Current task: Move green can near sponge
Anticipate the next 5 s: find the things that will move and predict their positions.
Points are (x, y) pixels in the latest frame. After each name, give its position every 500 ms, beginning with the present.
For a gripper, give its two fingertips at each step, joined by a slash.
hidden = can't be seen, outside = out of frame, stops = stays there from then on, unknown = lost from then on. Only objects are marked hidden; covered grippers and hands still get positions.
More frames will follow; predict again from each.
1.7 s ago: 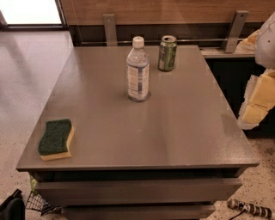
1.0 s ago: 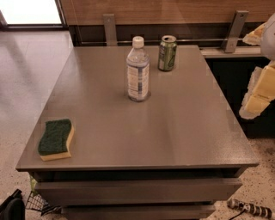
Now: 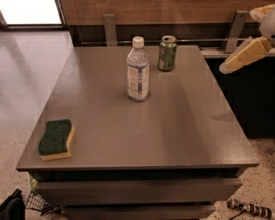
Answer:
robot gripper with yellow fingers: (222, 70)/(251, 13) (211, 65)/(240, 18) (200, 61)/(229, 23) (190, 58)/(219, 28) (182, 59)/(209, 32) (173, 60)/(198, 36) (166, 61)/(190, 40) (160, 62)/(181, 43) (158, 60)/(175, 45) (158, 58)/(170, 46) (157, 55)/(165, 48)

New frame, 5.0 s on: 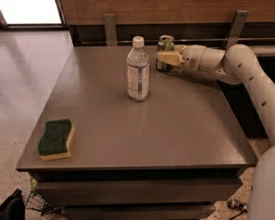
green soda can: (165, 53) (172, 49) (178, 45) (192, 44) (198, 52) (189, 67) (165, 81) (137, 89) (118, 95) (108, 102) (101, 113)
robot gripper with yellow fingers: (157, 55)/(165, 48) (163, 52)/(172, 43) (169, 48)/(178, 39) (183, 47)/(192, 38) (187, 56)/(197, 44) (178, 72)/(188, 59) (154, 87)/(164, 71) (127, 97)/(136, 79) (109, 103)/(116, 84) (98, 110)/(105, 92) (91, 122)/(99, 102)

